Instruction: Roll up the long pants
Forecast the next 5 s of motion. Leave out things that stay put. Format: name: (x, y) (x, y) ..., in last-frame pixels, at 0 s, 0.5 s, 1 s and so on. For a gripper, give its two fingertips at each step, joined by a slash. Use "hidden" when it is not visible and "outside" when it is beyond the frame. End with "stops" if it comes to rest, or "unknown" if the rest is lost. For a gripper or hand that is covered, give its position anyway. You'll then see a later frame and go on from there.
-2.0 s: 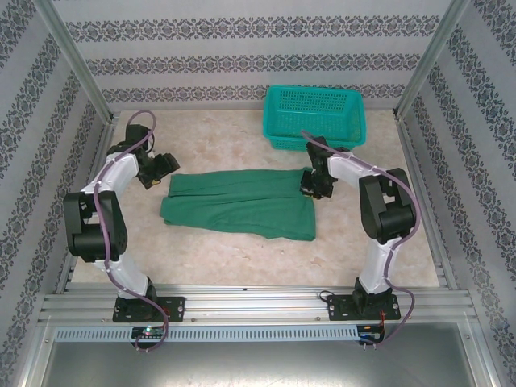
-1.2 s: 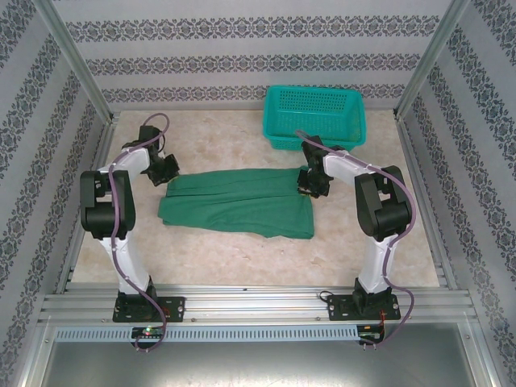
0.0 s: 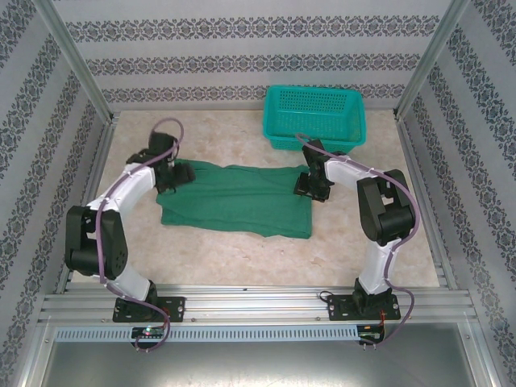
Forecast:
robot's left gripper: (170, 184)/(188, 177) (176, 208)/(179, 207) (172, 216)/(172, 216) (166, 216)/(174, 212) (191, 202)/(195, 200) (210, 159)/(216, 157) (226, 153)/(249, 151) (224, 191)/(224, 191) (220, 239)/(239, 252) (223, 246)/(235, 265) (237, 257)/(237, 257)
robot's right gripper: (301, 194)/(314, 199) (301, 194)/(314, 199) (302, 195)/(314, 199) (309, 196)/(316, 198) (302, 200)/(303, 200) (268, 234)/(268, 234) (262, 233)/(281, 227) (298, 214)/(298, 214) (280, 223)/(291, 223) (280, 220)/(292, 221) (289, 222)/(301, 223)

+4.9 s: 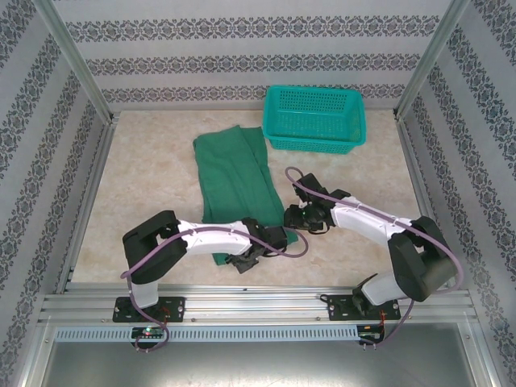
robot's left gripper: (235, 256)/(235, 256) (254, 252)/(255, 252) (246, 235)/(247, 235) (240, 229)/(241, 229) (220, 213)/(227, 217) (233, 222)/(246, 248) (250, 233)/(252, 240) (236, 234)/(237, 235) (236, 229)/(246, 252) (232, 233)/(242, 254) (230, 229)/(240, 249)
robot's right gripper: (288, 223)/(299, 224) (300, 212)/(311, 215) (301, 208)/(302, 208) (284, 221)/(284, 221) (272, 216)/(273, 216) stops

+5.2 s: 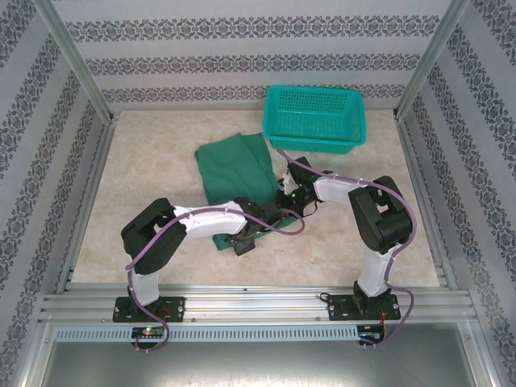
green long pants: (243, 189) (243, 189) (251, 202) (250, 203) (248, 200) (247, 199) (246, 198) (245, 198) (247, 200) (252, 204) (258, 211)
robot's left gripper: (228, 223)/(238, 243) (232, 231)/(235, 238) (250, 249)/(253, 252) (261, 231)/(264, 230) (247, 228)/(250, 226) (230, 211)/(241, 214) (244, 221)/(253, 238) (255, 219)/(262, 237) (248, 215)/(256, 232) (246, 220)/(246, 221) (261, 239)/(262, 240)
robot's right gripper: (271, 216)/(272, 216) (271, 215)/(272, 215) (292, 183)/(303, 187) (301, 182)/(311, 186) (284, 195)/(284, 195) (266, 198)/(266, 198) (266, 199)/(266, 199) (266, 198)/(266, 199) (266, 198)/(266, 198) (268, 195)/(268, 195) (298, 170)/(304, 174)

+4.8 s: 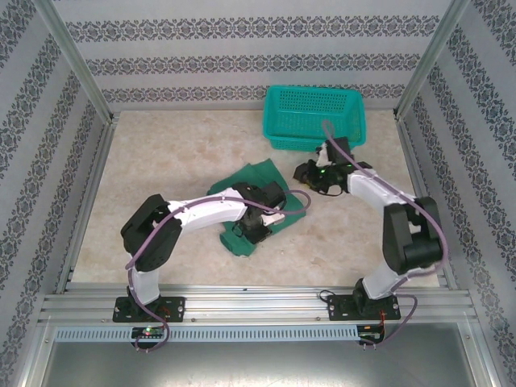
green long pants: (256, 206) (249, 206) (238, 201) (231, 198) (232, 198) (228, 189) (233, 188) (235, 180) (236, 173) (237, 173) (237, 177)
robot's left gripper: (255, 236)/(256, 238) (259, 220)/(261, 220) (238, 220)/(239, 218) (230, 211)/(235, 208) (235, 224)/(235, 224) (226, 215)/(234, 221) (231, 214)/(242, 240) (226, 209)/(240, 234) (205, 192)/(224, 212) (209, 179)/(230, 198) (220, 185)/(233, 192)
robot's right gripper: (293, 178)/(299, 182) (294, 177)/(299, 180) (261, 184)/(261, 184) (240, 190)/(240, 190) (239, 190)/(240, 191) (240, 193)/(240, 193) (253, 204)/(254, 205) (256, 194)/(257, 194) (255, 187)/(255, 187) stops

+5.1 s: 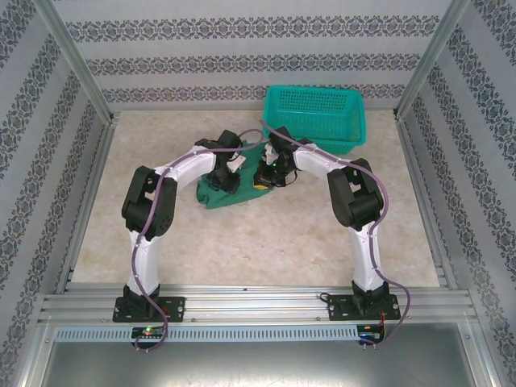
green long pants: (237, 177) (243, 191) (249, 204) (248, 202) (249, 198) (252, 194) (256, 193) (264, 192) (272, 196) (279, 217) (274, 215)
robot's left gripper: (226, 188)/(232, 191) (247, 220)/(249, 219) (253, 223)/(254, 221) (254, 224)/(255, 222) (252, 218)/(255, 217) (230, 212)/(252, 233) (247, 219)/(257, 246) (256, 207)/(264, 225) (266, 217)/(268, 221) (273, 239)/(275, 241) (271, 225)/(274, 224)
robot's right gripper: (256, 186)/(256, 186) (264, 201)/(270, 203) (268, 211)/(288, 215) (267, 209)/(289, 215) (268, 203)/(269, 204) (278, 200)/(280, 201) (278, 204)/(280, 206) (283, 206)/(285, 207) (291, 191)/(303, 199) (315, 185)/(328, 194) (309, 185)/(326, 196)

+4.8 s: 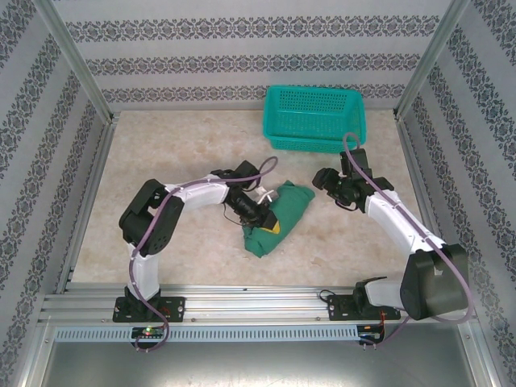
green long pants: (276, 217) (269, 210) (256, 202) (250, 198) (245, 194) (266, 161) (286, 128) (307, 95) (310, 108) (314, 121) (317, 134)
robot's left gripper: (273, 232)/(276, 232) (267, 223)/(269, 221) (253, 216)/(254, 214) (250, 214)/(251, 211) (248, 210)/(248, 208) (231, 212)/(241, 209) (230, 218)/(231, 218) (237, 207)/(237, 207) (238, 198)/(240, 198) (228, 190)/(240, 187) (160, 159)/(190, 154)
robot's right gripper: (318, 181)/(333, 192) (284, 198)/(302, 206) (261, 205)/(279, 212) (247, 197)/(268, 207) (245, 196)/(248, 199) (254, 196)/(260, 200) (286, 105)/(292, 110) (308, 89)/(310, 96) (314, 106)/(315, 116) (331, 111)/(331, 137) (329, 156)/(357, 162)

